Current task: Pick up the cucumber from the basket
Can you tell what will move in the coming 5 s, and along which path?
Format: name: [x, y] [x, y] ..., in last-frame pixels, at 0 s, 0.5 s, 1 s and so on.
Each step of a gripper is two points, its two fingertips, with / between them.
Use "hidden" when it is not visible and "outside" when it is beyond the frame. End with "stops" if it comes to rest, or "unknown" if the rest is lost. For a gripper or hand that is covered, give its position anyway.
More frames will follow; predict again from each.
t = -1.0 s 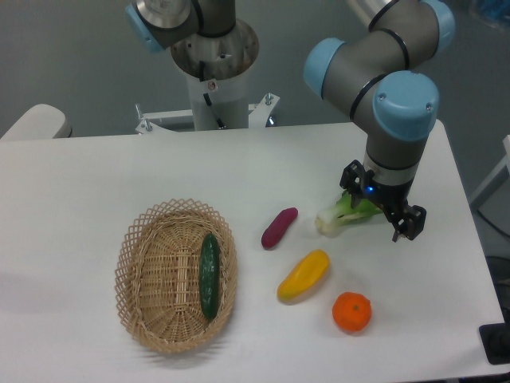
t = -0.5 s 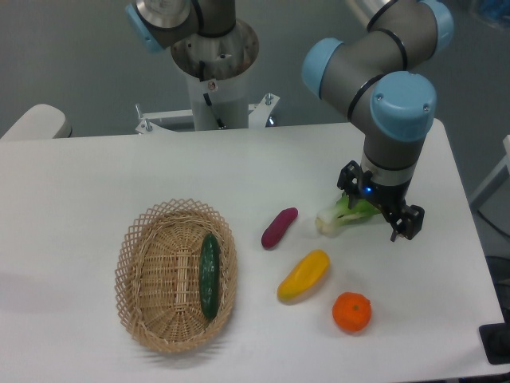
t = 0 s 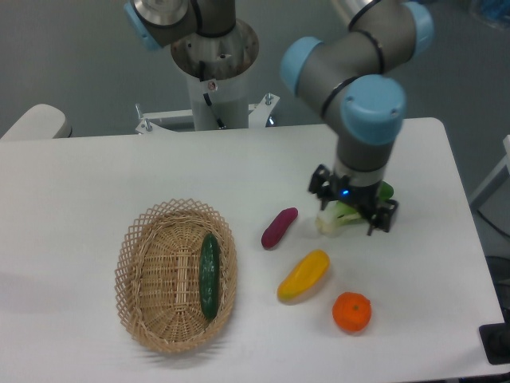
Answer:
dark green cucumber: [210, 276] [210, 276] [210, 276] [210, 276] [210, 276] [210, 276] [210, 276] [200, 276] [201, 278] [218, 293] [294, 283]
gripper: [374, 228]/[332, 205] [306, 237]/[260, 228] [243, 239]/[201, 228] [227, 244]/[185, 234] [226, 249]/[185, 240] [224, 253]/[183, 244] [223, 256]/[183, 247] [215, 256]/[199, 252] [213, 256]/[201, 253] [222, 271]/[208, 267] [307, 265]/[292, 260]

